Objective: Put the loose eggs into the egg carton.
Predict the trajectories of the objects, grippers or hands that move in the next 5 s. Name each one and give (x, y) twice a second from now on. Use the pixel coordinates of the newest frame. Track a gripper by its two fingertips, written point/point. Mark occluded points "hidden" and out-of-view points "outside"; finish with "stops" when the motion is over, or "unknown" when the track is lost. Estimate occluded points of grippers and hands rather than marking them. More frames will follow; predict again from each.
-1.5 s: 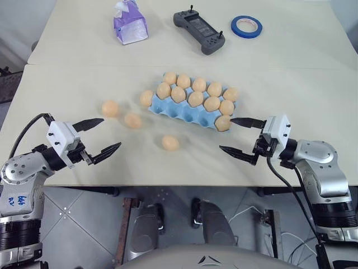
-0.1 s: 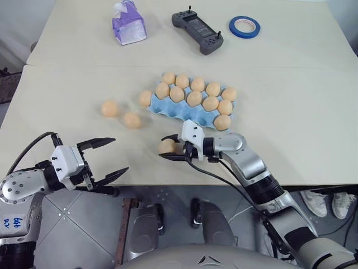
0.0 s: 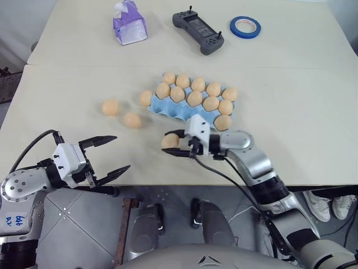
brown egg: (171, 142) (188, 130) (206, 118) (204, 117) (210, 118) (210, 118) (213, 118) (213, 118) (208, 118) (210, 118) (211, 118)
brown egg: (133, 120) (133, 120) (134, 120) (133, 120) (138, 118) (137, 119) (176, 108) (197, 113) (192, 113) (194, 113) (196, 114)
brown egg: (111, 108) (112, 108) (112, 108) (111, 108) (117, 106) (119, 106) (121, 104) (121, 105) (115, 106) (117, 106) (126, 105)
brown egg: (147, 99) (147, 98) (148, 98) (147, 99) (153, 97) (153, 97) hidden (156, 96) (150, 97) (153, 97) (154, 96)
blue egg carton with eggs: (192, 103) (193, 103) (194, 103) (192, 103) (199, 103) (199, 103) (201, 102) (201, 102) (197, 102) (198, 102) (200, 102)
left gripper: (117, 137)/(131, 165) (121, 134)/(135, 161) (124, 132)/(139, 157) (91, 131)/(113, 146) (129, 104)/(148, 120) (139, 110)/(152, 120) (182, 98)/(190, 115) (203, 92)/(214, 117) (148, 108)/(162, 131) (102, 110)/(124, 125) (119, 89)/(139, 102)
right gripper: (164, 134)/(161, 150) (185, 119)/(178, 140) (206, 104)/(195, 130) (227, 120)/(215, 146) (212, 124)/(202, 153) (223, 131)/(211, 158) (251, 127)/(231, 149) (252, 127)/(230, 149) (232, 124)/(215, 151) (218, 124)/(206, 152) (218, 124)/(206, 152)

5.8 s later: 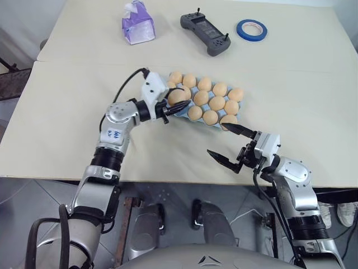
brown egg: (177, 98) (178, 107) (180, 108) (180, 107) (180, 107) (180, 108) (180, 108) (181, 108) (183, 108) stops
brown egg: hidden hidden (154, 96) (154, 96) (152, 95) (152, 95) (152, 91) (151, 92) (152, 92) (151, 83) (159, 90)
left gripper: (185, 90)/(191, 101) (178, 78)/(190, 100) (121, 100)/(139, 118) (118, 99)/(136, 113) (130, 89)/(149, 102) (142, 87)/(158, 100) (144, 89)/(158, 99) (143, 86)/(159, 96) (147, 84)/(163, 93) (148, 75)/(162, 83) (159, 78)/(172, 90)

